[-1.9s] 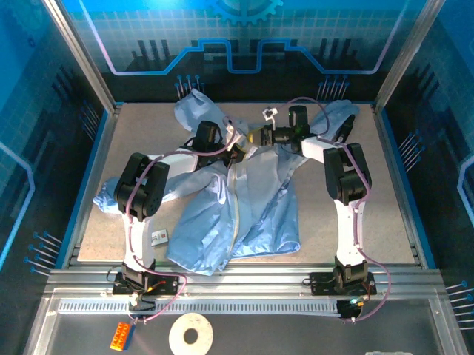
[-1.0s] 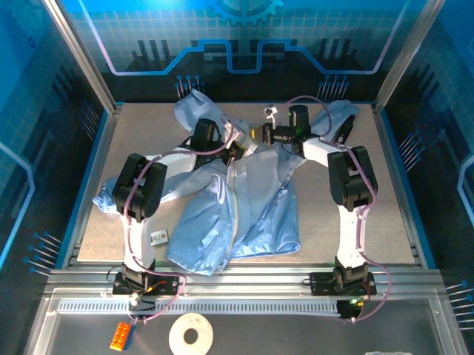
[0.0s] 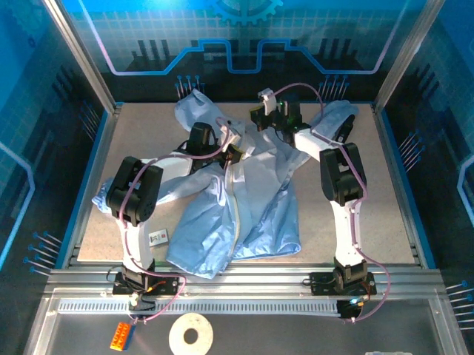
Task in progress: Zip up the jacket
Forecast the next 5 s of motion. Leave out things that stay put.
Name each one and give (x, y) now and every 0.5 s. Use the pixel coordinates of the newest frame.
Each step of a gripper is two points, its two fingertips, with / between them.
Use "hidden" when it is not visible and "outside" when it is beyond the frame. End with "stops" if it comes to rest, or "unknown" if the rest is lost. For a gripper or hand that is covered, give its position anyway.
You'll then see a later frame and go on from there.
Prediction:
robot's right gripper: (250, 112)/(250, 112) (253, 125)/(257, 125) (246, 121)/(250, 121) (244, 125)/(248, 127) (241, 128)/(242, 128) (241, 128)/(241, 128) (240, 127)/(240, 127) (240, 125)/(240, 125) (241, 123)/(241, 123) (243, 126)/(244, 126) (246, 126)/(246, 126)

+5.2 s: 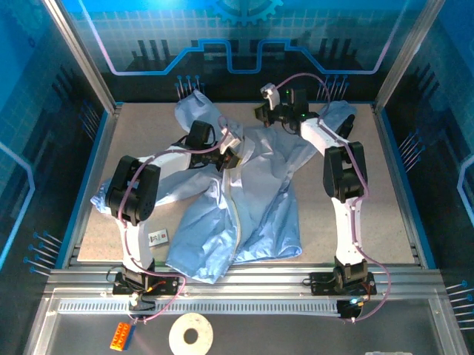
robot's left gripper: (241, 160)/(241, 161) (237, 155)/(241, 159) (238, 136)/(249, 140) (244, 135)/(245, 135) (260, 125)/(261, 126) (258, 145)/(258, 146) stops
robot's right gripper: (253, 111)/(253, 111) (257, 131)/(259, 130) (257, 141)/(261, 140) (263, 147)/(267, 147) (275, 143)/(280, 143) (279, 131)/(283, 132) (264, 131)/(266, 131) (259, 133)/(262, 133) (258, 136)/(260, 136) stops

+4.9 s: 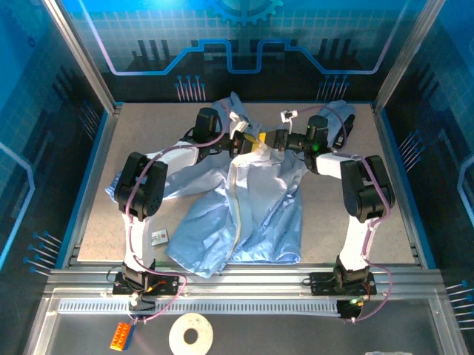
light blue jacket: (239, 186) (239, 186) (239, 186) (238, 186) (238, 186) (238, 186) (238, 186) (238, 184) (241, 175) stops
robot's left gripper: (258, 144)/(258, 144) (256, 145)/(257, 146) (249, 141)/(253, 145) (251, 145)/(257, 151) (254, 150)/(254, 150) (248, 145)/(248, 145) (245, 150)/(245, 150) (245, 140)/(245, 140) (247, 116)/(251, 118) (225, 110)/(235, 114) (181, 136)/(194, 139)
robot's right gripper: (259, 136)/(259, 136) (258, 137)/(258, 137) (260, 139)/(260, 139) (260, 140)/(260, 140) (259, 138)/(259, 138) (253, 131)/(253, 131) (260, 125)/(260, 125) (258, 113)/(258, 113) (265, 90)/(269, 89) (268, 98)/(280, 96) (275, 133)/(289, 129)

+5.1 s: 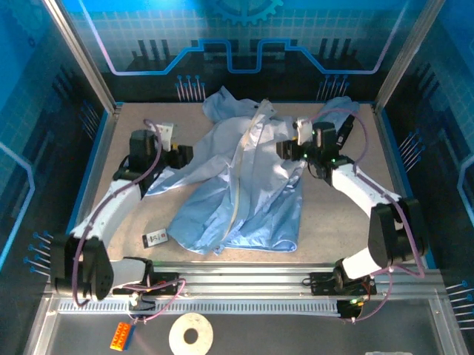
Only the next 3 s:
robot's left gripper: (176, 145)/(190, 148) (154, 178)/(179, 177) (153, 181)/(178, 180) (155, 171)/(180, 171) (157, 168)/(181, 168) (155, 163)/(179, 163) (155, 164)/(179, 164)
robot's right gripper: (278, 143)/(292, 140) (296, 172)/(321, 166) (307, 179)/(333, 173) (303, 175)/(328, 169) (302, 173)/(326, 167) (305, 165)/(330, 160) (305, 166)/(330, 161)

